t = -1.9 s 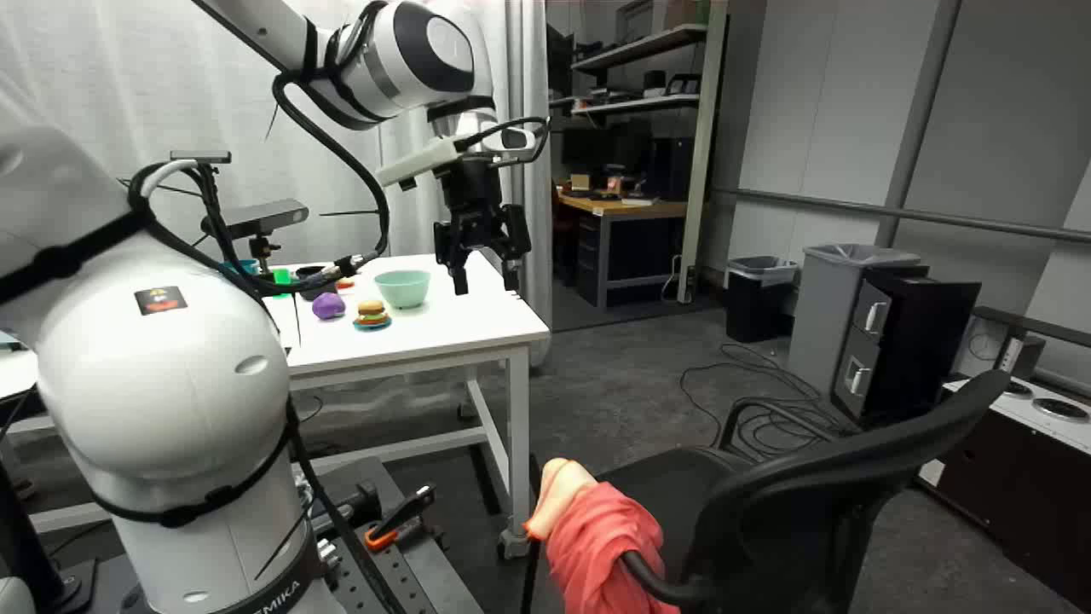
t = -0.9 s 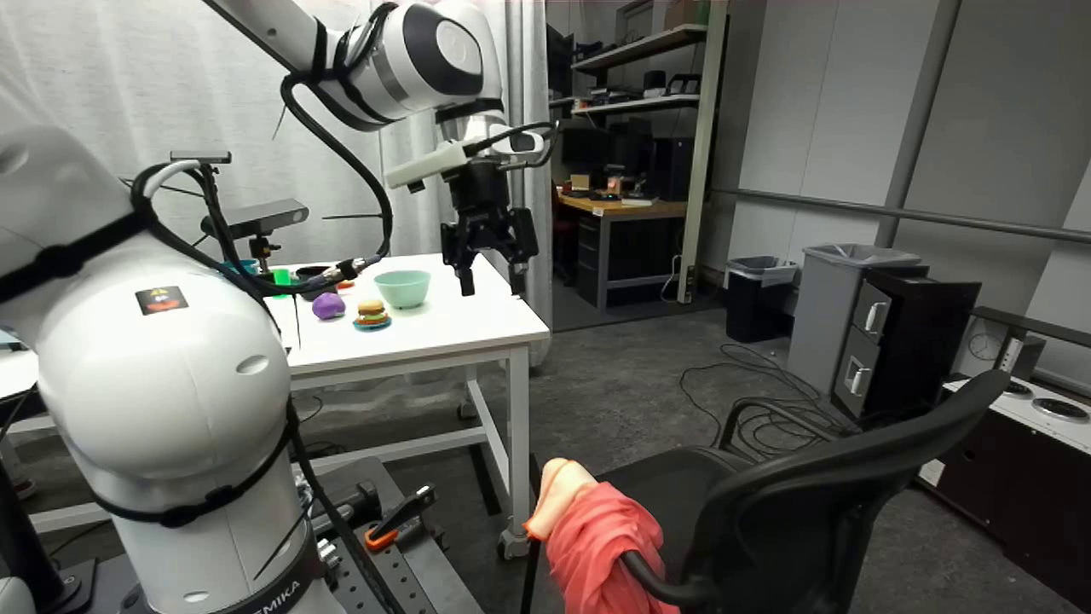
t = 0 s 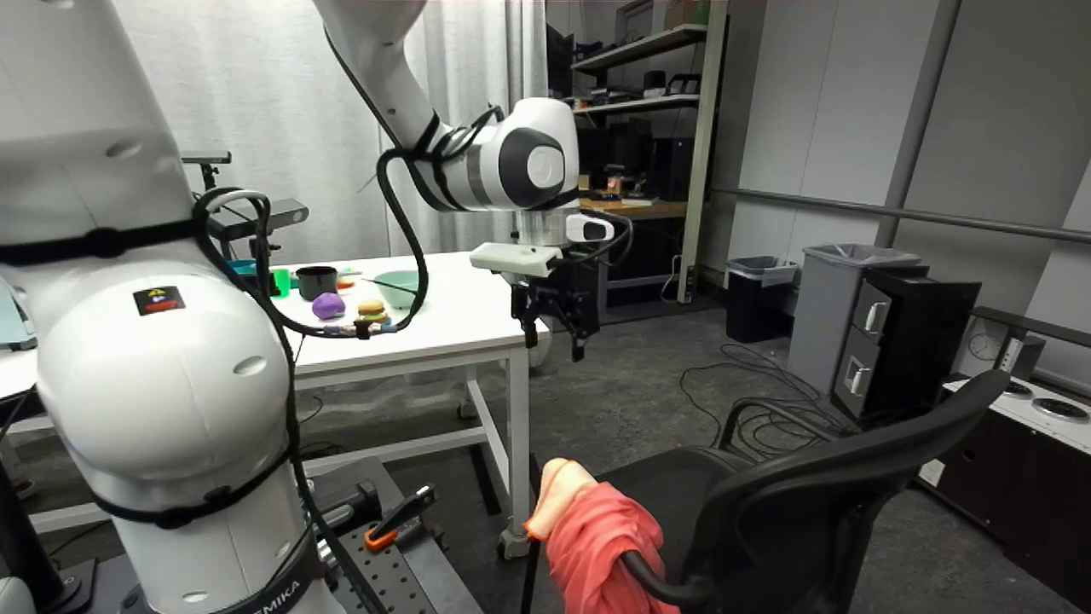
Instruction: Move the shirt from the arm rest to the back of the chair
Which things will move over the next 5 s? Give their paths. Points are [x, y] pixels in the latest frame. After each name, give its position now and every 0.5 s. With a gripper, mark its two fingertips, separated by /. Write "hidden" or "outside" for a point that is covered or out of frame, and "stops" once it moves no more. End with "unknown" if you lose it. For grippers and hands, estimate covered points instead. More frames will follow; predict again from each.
coral red shirt: [605, 556] [605, 556] [605, 556] [605, 556] [605, 556] [606, 557] [609, 551] [603, 522] [649, 495] [727, 464] [788, 433]
peach cloth with orange trim: [559, 493] [559, 493] [559, 493] [559, 493] [560, 493] [567, 495] [573, 491] [570, 453] [624, 421] [698, 385] [760, 360]
gripper: [577, 358]/[534, 346] [579, 424]/[540, 404] [597, 471]/[560, 445] [611, 497]/[576, 469] [617, 526]/[584, 496] [626, 533]/[609, 518] [627, 515]/[619, 508] [623, 465]/[615, 460] [692, 437]/[683, 431] [779, 412]/[769, 405] [846, 397]/[838, 389]

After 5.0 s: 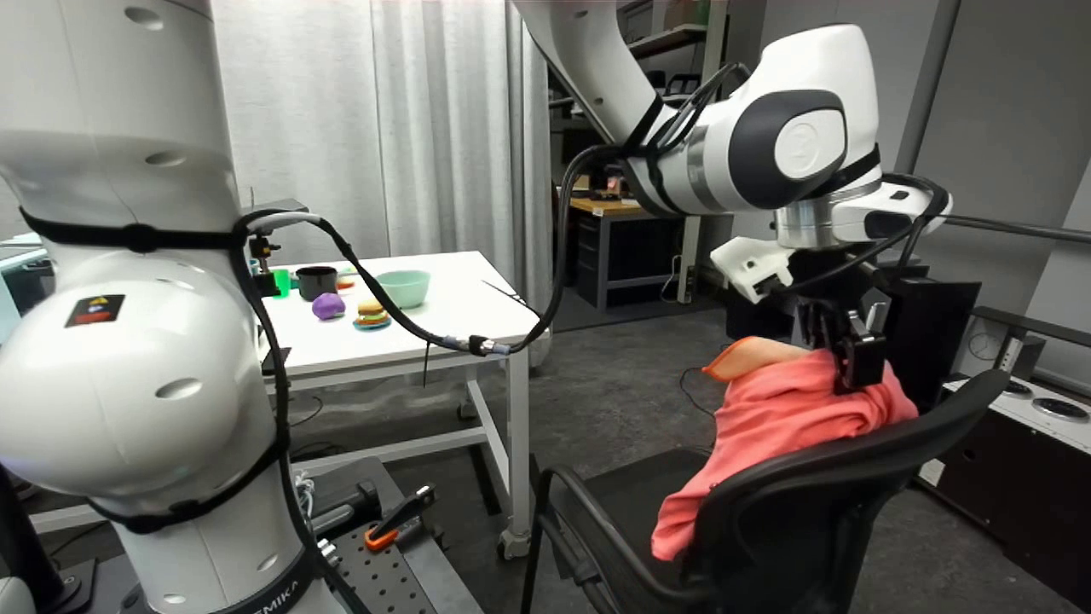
coral red shirt: [788, 433] [846, 407] [912, 407] [897, 449] stops
peach cloth with orange trim: [760, 360] [826, 340] [883, 331] [904, 367] stops
gripper: [846, 397]/[838, 389] [918, 381]/[911, 371] [976, 389]/[971, 378] [979, 441]/[966, 409] [981, 456]/[958, 407] [990, 428]/[953, 382] [985, 353]/[944, 314] [1009, 297]/[957, 261] outside/[1040, 224] outside/[1024, 190] outside/[1019, 191]

